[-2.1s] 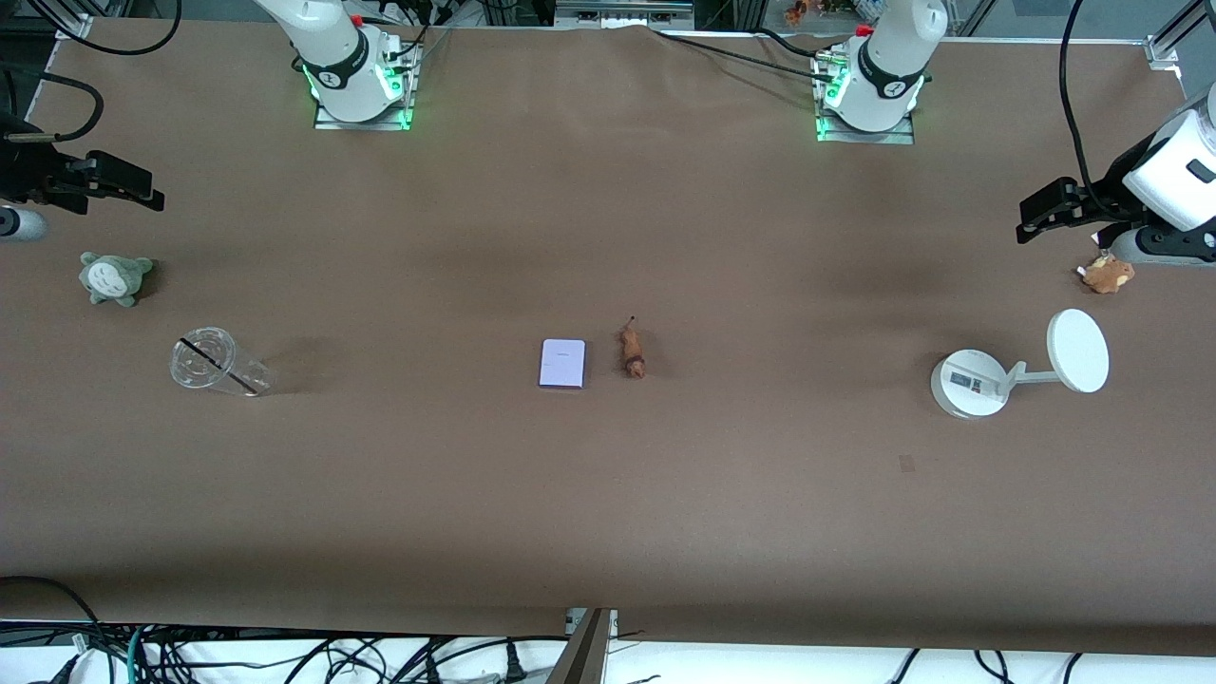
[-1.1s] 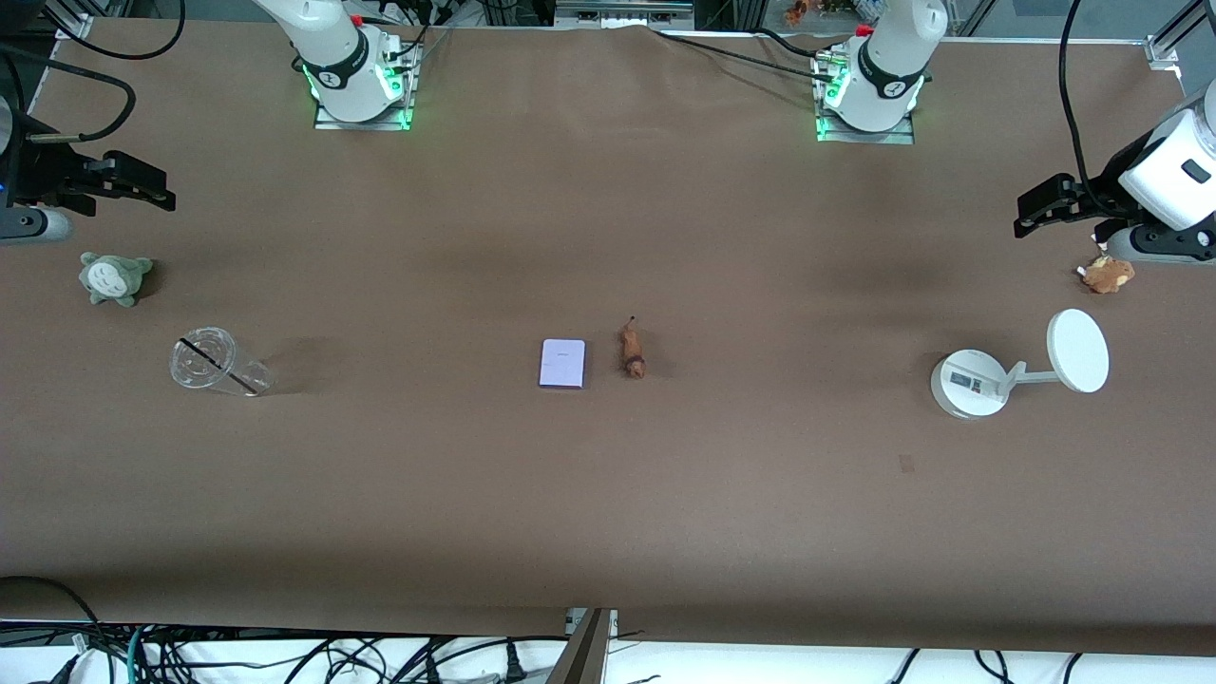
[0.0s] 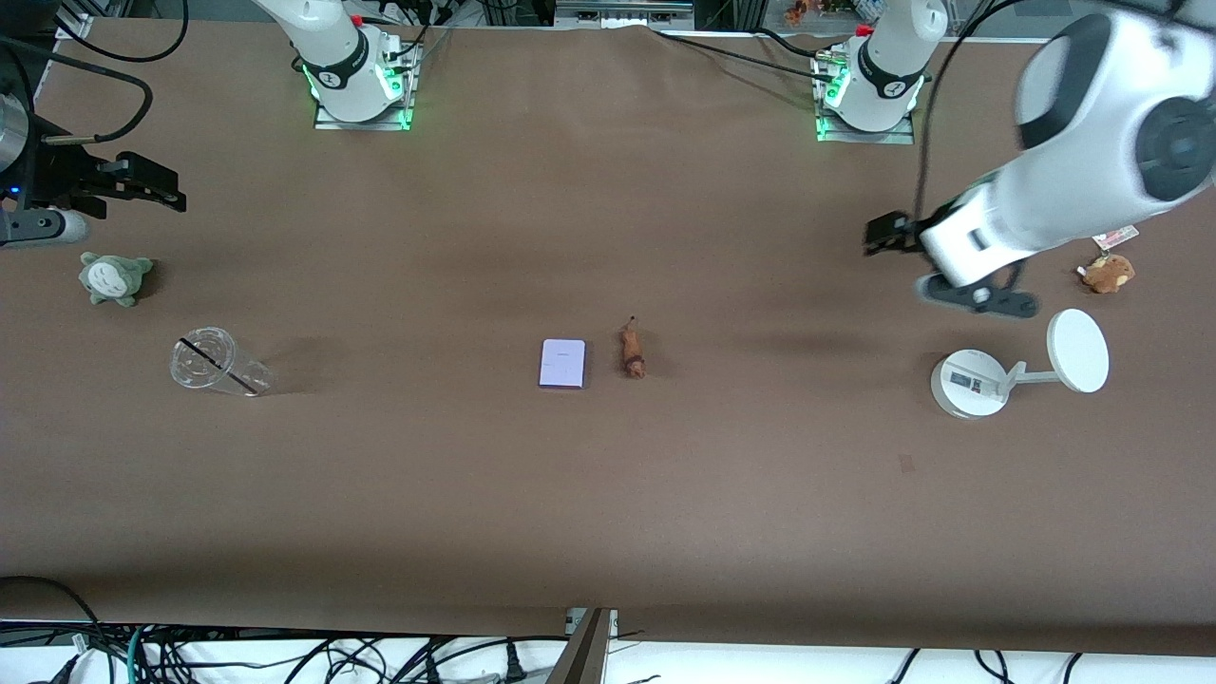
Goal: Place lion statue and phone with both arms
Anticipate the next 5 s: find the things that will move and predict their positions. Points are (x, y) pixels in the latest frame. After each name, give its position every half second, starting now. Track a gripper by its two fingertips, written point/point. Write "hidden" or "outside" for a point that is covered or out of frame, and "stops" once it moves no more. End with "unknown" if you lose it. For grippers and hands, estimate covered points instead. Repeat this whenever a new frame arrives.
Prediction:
brown lion statue: (633, 352) (633, 352) (633, 352) (633, 352) hidden hidden hidden hidden (877, 343) (915, 361) (905, 367)
robot's left gripper: (873, 247)/(936, 261) (743, 328)/(800, 333) (651, 358)/(703, 359) (614, 356)/(663, 351) (606, 359)/(653, 355) (622, 362)/(641, 361) (661, 357)/(682, 353) (752, 344)/(775, 339) (891, 353)/(915, 351) (902, 367)/(923, 368) (895, 376)/(915, 377)
robot's right gripper: (107, 211)/(180, 205) (110, 212)/(183, 205) (108, 211)/(181, 205) (107, 211)/(181, 205) (107, 211)/(181, 205) (107, 211)/(181, 205) (107, 211)/(181, 205) (115, 215)/(188, 208) (180, 228)/(251, 215) (299, 264)/(367, 259) (412, 311)/(473, 311)

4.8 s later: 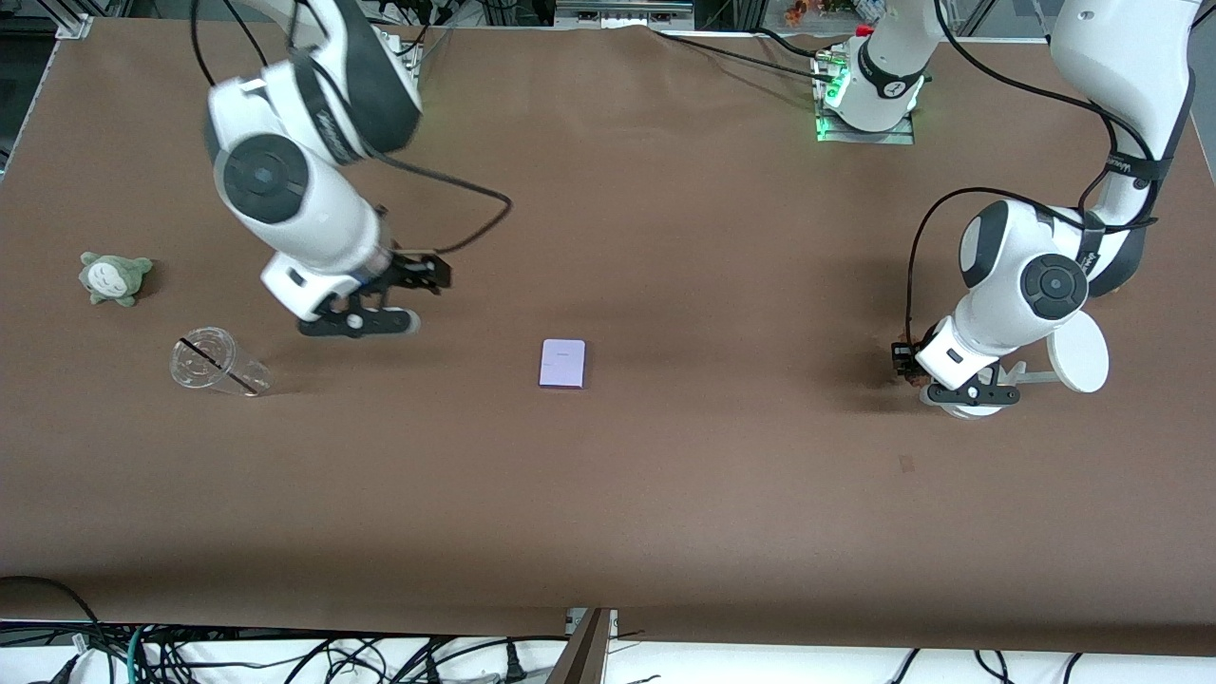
lavender folded phone: (562, 363) (562, 363) (562, 363) (562, 363) (562, 363) (562, 363) (541, 357) (418, 310) (333, 300) (271, 308) (270, 325)
robot's left gripper: (901, 369)/(921, 370) (887, 383)/(907, 384) (883, 386)/(908, 387) (910, 360)/(968, 361) (980, 276)/(1057, 275) (1009, 260)/(1091, 258) (1012, 254)/(1091, 253) (1006, 244)/(1085, 246) stops
robot's right gripper: (367, 289)/(430, 288) (453, 328)/(512, 329) (506, 350)/(559, 351) (533, 365)/(583, 364) (533, 369)/(582, 368) (538, 375)/(582, 373) (523, 374)/(567, 374) (395, 321)/(449, 320) (242, 284)/(297, 281) (226, 316)/(275, 311) (248, 338)/(295, 334)

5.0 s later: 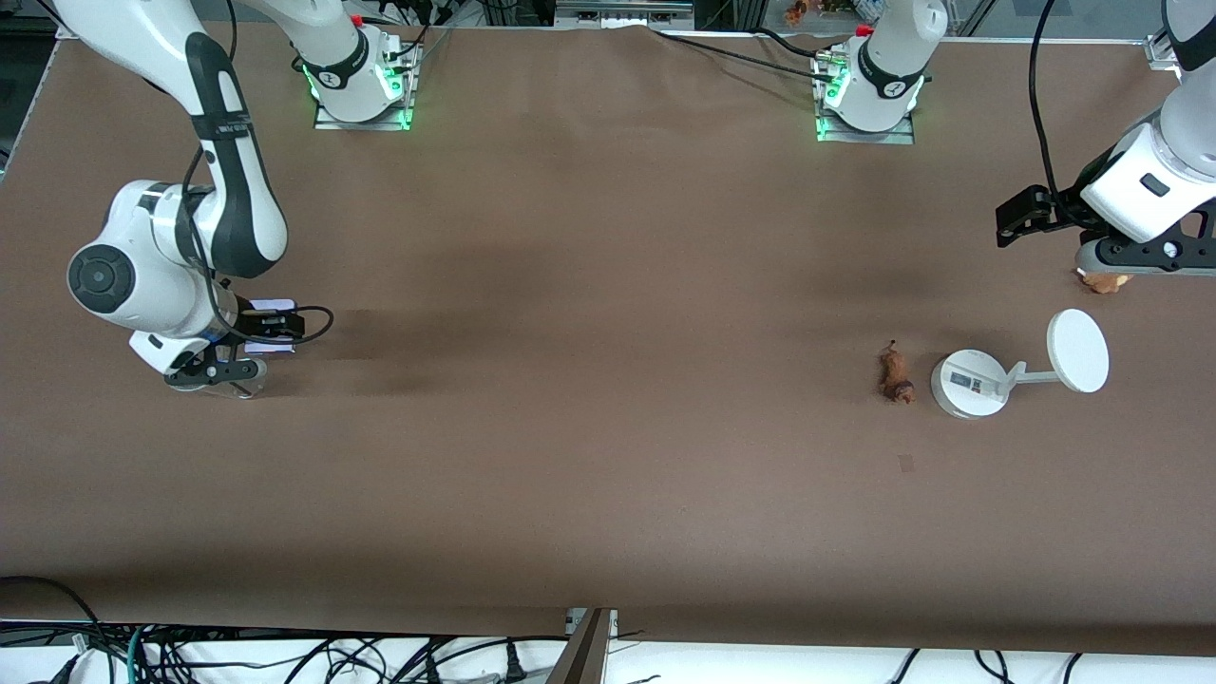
lavender folded phone: (270, 325) (279, 328) (292, 339) (307, 354) (321, 365) stops
robot's right gripper: (248, 338)/(295, 334) (253, 341)/(299, 336) (269, 351)/(316, 346) (285, 369)/(331, 363) (298, 377)/(341, 372) (297, 381)/(347, 374) (280, 362)/(333, 352) (202, 304)/(264, 293) (150, 270)/(220, 264) (148, 260)/(219, 256) (123, 228)/(196, 222)

